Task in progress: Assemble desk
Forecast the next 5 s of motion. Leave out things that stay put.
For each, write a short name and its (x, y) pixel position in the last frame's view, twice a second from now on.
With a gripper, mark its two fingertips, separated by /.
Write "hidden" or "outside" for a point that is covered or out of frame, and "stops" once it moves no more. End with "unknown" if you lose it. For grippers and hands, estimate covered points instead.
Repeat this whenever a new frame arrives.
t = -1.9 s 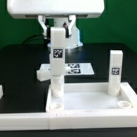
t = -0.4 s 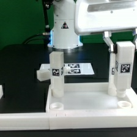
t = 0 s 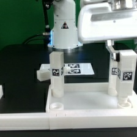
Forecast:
white desk leg: (126, 76) (129, 78) (128, 80) (127, 84) (128, 84) (128, 83) (126, 83) (126, 84) (128, 84) (126, 84) (126, 84)
gripper: (119, 62)/(132, 60) (122, 63)/(135, 62) (121, 66)/(134, 65) (121, 69)/(134, 68) (113, 69)/outside (110, 70)/outside (117, 69)/(134, 69) (121, 69)/(133, 71) (128, 69)/(134, 73) (120, 68)/outside (116, 70)/outside

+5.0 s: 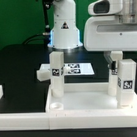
white desk leg: (126, 84) (128, 85) (127, 85) (127, 85) (127, 85) (127, 85) (128, 85) (127, 85) (125, 85) (120, 84) (124, 85)
white desk top: (89, 98) (89, 98) (89, 98) (89, 98) (89, 98) (89, 98) (89, 98) (89, 98) (88, 98) (84, 97) (87, 98)
white desk leg: (57, 73) (57, 73) (57, 73) (57, 73) (57, 73) (57, 73) (57, 73) (57, 73) (56, 73) (53, 72) (55, 72)
white desk leg: (115, 72) (115, 72) (115, 72) (115, 72) (115, 72) (115, 72) (115, 72) (115, 72) (114, 72) (111, 71) (113, 71)
gripper: (116, 70)/outside (120, 70)/outside (125, 70)/(136, 73) (128, 70)/(134, 73) (122, 69)/outside (122, 69)/outside (120, 69)/outside (120, 70)/outside (107, 74)/(135, 71) (116, 73)/(130, 73) (118, 72)/(129, 74)

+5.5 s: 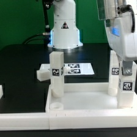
gripper: (124, 71)/(127, 74) (119, 70)/outside (113, 73)/outside (121, 73)/outside (124, 72)/(133, 75) (126, 72)/(133, 76) (118, 72)/outside (113, 74)/outside (120, 75)/(136, 75) (120, 73)/(131, 75) (125, 72)/(128, 76)

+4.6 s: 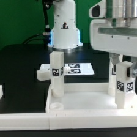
gripper: (120, 73)/(130, 76) (125, 72)/(127, 76) (124, 72)/(124, 76) (118, 60)/(122, 66) (112, 58)/(117, 64) (85, 47)/(94, 47) (80, 44)/(91, 42) (51, 36)/(59, 33) (55, 36)/(63, 34) (33, 42)/(41, 41) (32, 47)/(40, 47)

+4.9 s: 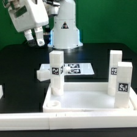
white desk leg: (53, 73) (53, 73) (53, 73) (53, 73) (53, 73) (53, 73) (50, 71) (45, 68) (40, 64) (27, 59) (14, 53)
gripper: (33, 46)/(40, 46) (23, 59)/(35, 58) (27, 59)/(37, 58) (24, 64)/(33, 65) (35, 68)/(44, 72) (38, 70)/(45, 75) (39, 72)/(43, 75) (35, 69)/(38, 71) (26, 56)/(30, 57) (5, 40)/(11, 38) (2, 36)/(10, 35)

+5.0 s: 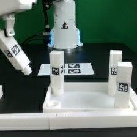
white desk leg: (14, 53) (38, 53) (41, 58) (50, 66) (52, 74) (52, 79) (55, 83) (56, 83) (56, 83) (57, 83) (54, 83)
gripper: (2, 36)/(10, 35) (30, 35)/(41, 35) (44, 43)/(56, 44) (46, 47)/(58, 47) (45, 55)/(58, 55) (46, 60)/(59, 61) (49, 65)/(62, 66) (44, 65)/(68, 67) (36, 65)/(63, 67) (41, 66)/(68, 67) (49, 66)/(60, 67)

